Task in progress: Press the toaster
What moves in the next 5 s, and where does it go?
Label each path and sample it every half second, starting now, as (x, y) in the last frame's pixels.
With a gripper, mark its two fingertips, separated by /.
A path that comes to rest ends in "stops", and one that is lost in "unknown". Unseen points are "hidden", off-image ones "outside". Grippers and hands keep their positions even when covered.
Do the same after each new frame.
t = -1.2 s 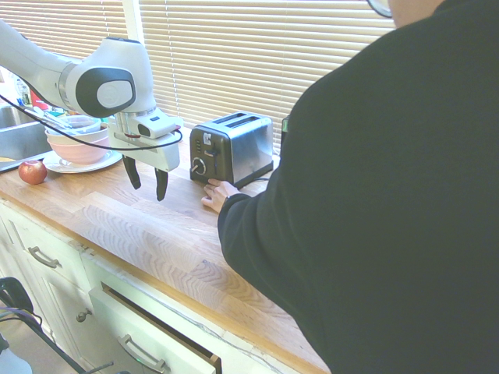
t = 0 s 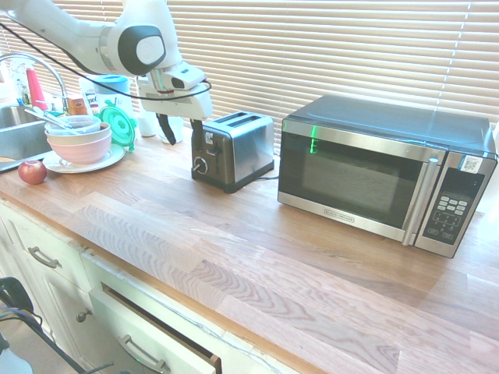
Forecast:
black toaster lever: (211, 153) (212, 153) (212, 153) (212, 153) (212, 153) (212, 154) (212, 157) (212, 162) (213, 168) stops
gripper: (200, 146)/(177, 140) (212, 140)/(188, 135) (219, 143)/(194, 138) (214, 142)/(200, 140) (213, 141)/(209, 140) (217, 146)/(216, 146) (218, 149)/(218, 149) (217, 148)/(217, 148) (218, 161)/(218, 161) stops

